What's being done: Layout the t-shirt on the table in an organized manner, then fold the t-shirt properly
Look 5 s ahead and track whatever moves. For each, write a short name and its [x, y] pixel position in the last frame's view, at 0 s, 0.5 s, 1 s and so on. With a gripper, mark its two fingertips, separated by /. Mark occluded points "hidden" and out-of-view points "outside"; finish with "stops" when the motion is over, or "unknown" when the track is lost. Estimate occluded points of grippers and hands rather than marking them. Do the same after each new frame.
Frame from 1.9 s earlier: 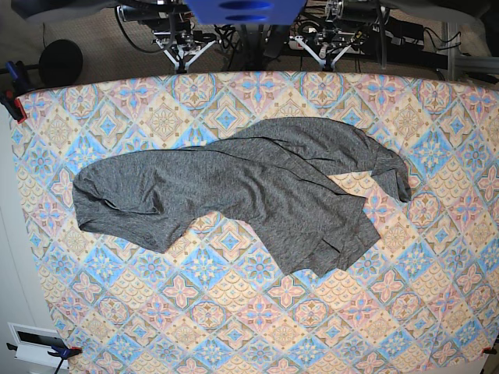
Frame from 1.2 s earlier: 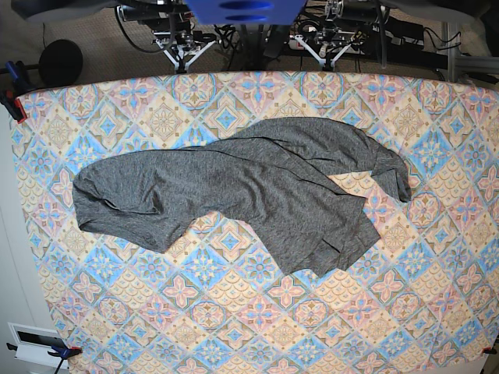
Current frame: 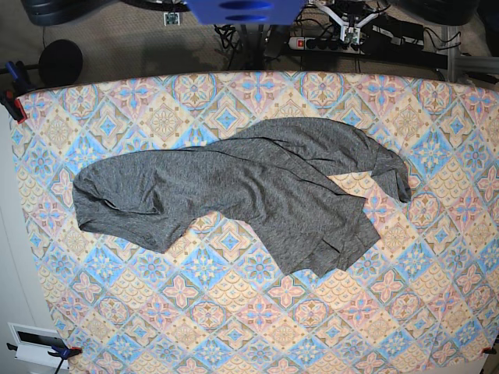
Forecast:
robot's left gripper: [335, 32]/[334, 32] [339, 90]/[338, 90] [338, 133]/[337, 132] [345, 135]/[334, 135] [405, 205]/[388, 205] [386, 203]/[371, 205] [371, 190]/[357, 192] [387, 179]/[375, 184] [375, 190]/[363, 197] [375, 192]/[364, 198] [378, 185]/[366, 191]
robot's right gripper: [188, 5]/[188, 5] [156, 53]/[156, 53] [149, 138]/[149, 138] [160, 148]/[146, 150] [175, 181]/[156, 183] [182, 186]/[163, 189] [182, 185]/[163, 189] [181, 186]/[162, 189] [182, 184]/[163, 187] [182, 196]/[164, 199] [196, 222]/[196, 222]

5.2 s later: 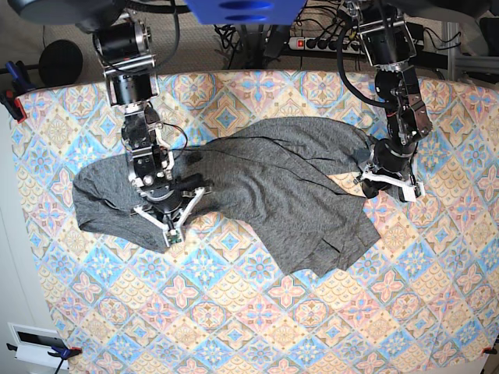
robot's left gripper: [378, 183]/[366, 190] [378, 182]/[366, 188] [379, 179]/[367, 185] [382, 178]/[370, 184] [382, 175]/[370, 181] stops
robot's right gripper: [185, 217]/[184, 217] [171, 237]/[171, 237] [116, 244]/[114, 244] [48, 211]/[42, 203] [72, 181]/[68, 174] [79, 179]/[74, 172] [95, 180]/[90, 173] [96, 175]/[92, 168] [83, 176]/[79, 168] [90, 172]/[83, 161] [98, 176]/[89, 165]

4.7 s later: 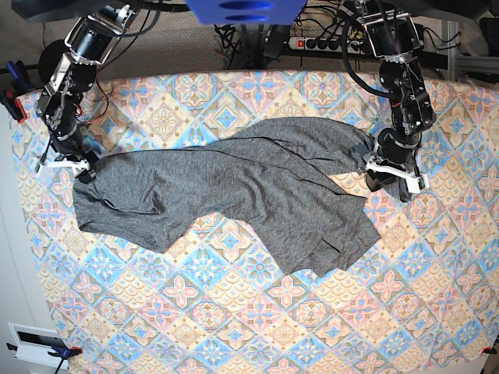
grey long-sleeved t-shirt: [242, 189] [242, 189] [242, 189] [242, 189] [242, 189] [242, 189] [242, 189] [242, 189] [241, 185] [242, 180] [244, 177]
robot's left gripper: [382, 173]/[370, 179] [382, 173]/[371, 179] [376, 177]/[366, 185] [383, 180]/[380, 190] [394, 175]/[391, 188] [378, 196]/[374, 209] [365, 197]/[360, 210] [350, 202]/[350, 203] [368, 218]/[367, 218] [387, 204]/[386, 205] [392, 202]/[392, 202]
robot's right gripper: [96, 175]/[86, 163] [100, 171]/[97, 167] [101, 169]/[100, 168] [102, 169]/[102, 169] [102, 168]/[102, 167] [102, 169]/[102, 168] [102, 168]/[102, 168] [102, 168]/[102, 167] [89, 169]/[89, 169] [75, 169]/[75, 168] [62, 161]/[61, 160]

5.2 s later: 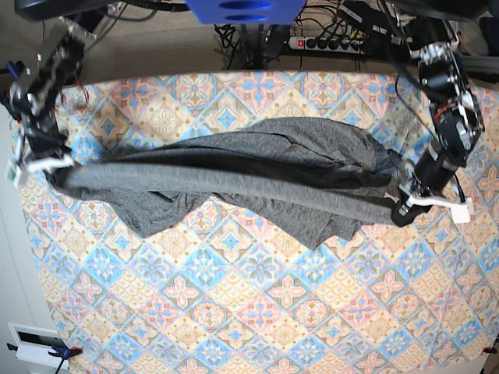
grey long-sleeved t-shirt: [246, 178] [267, 192] [268, 204] stops
robot's left gripper: [393, 218]/[393, 219] [384, 266]/[384, 267] [407, 291]/[406, 291] [405, 242]/[393, 257] [406, 254]/[384, 277] [385, 171]/[373, 178] [393, 135]/[383, 143] [393, 126]/[381, 138] stops
robot's right gripper: [66, 178]/[65, 178] [127, 263]/[126, 263] [138, 290]/[137, 290] [179, 278]/[155, 279] [151, 284]/[117, 278] [146, 183]/[121, 188] [166, 130]/[158, 133] [196, 146]/[182, 153] [237, 139]/[224, 147] [259, 115]/[247, 123] [279, 105]/[272, 111]

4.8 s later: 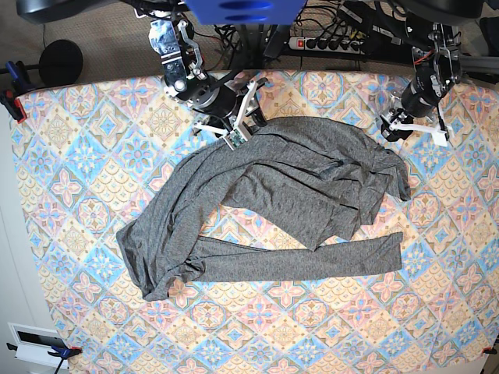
robot's left gripper: [395, 124]/[383, 136] [395, 124]/[383, 135] [396, 125]/[383, 136] [399, 129]/[387, 141] [398, 129]/[386, 140] [398, 129]/[386, 140] [399, 134]/[387, 145] [400, 127]/[389, 139] stops
robot's right gripper: [262, 116]/[250, 123] [280, 104]/[280, 104] [261, 127]/[255, 131] [264, 123]/[259, 132] [265, 120]/[260, 130] [269, 137]/[264, 147] [265, 135]/[260, 145] [272, 128]/[268, 138] [270, 128]/[266, 138] [270, 133]/[266, 143] [269, 135]/[265, 145]

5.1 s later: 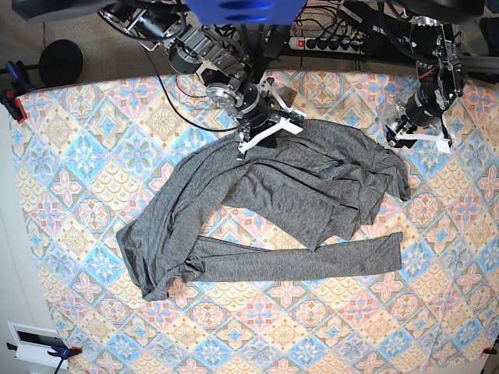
grey long-sleeved t-shirt: [267, 206] [267, 206] [267, 206] [267, 209] [266, 217] stops
robot's left gripper: [400, 130]/[389, 142] [400, 130]/[389, 142] [400, 130]/[388, 142] [400, 126]/[389, 138] [397, 123]/[386, 135] [395, 126]/[384, 138] [395, 126]/[384, 138] [395, 126]/[384, 138] [388, 126]/[377, 138] stops
robot's right gripper: [269, 136]/[265, 146] [270, 141]/[266, 151] [265, 154]/[265, 155] [292, 241]/[292, 242] [279, 298]/[279, 298] [279, 256]/[278, 257] [284, 210]/[284, 210] [295, 156]/[284, 170] [262, 160]/[248, 170] [265, 173]/[250, 182] [263, 156]/[250, 164]

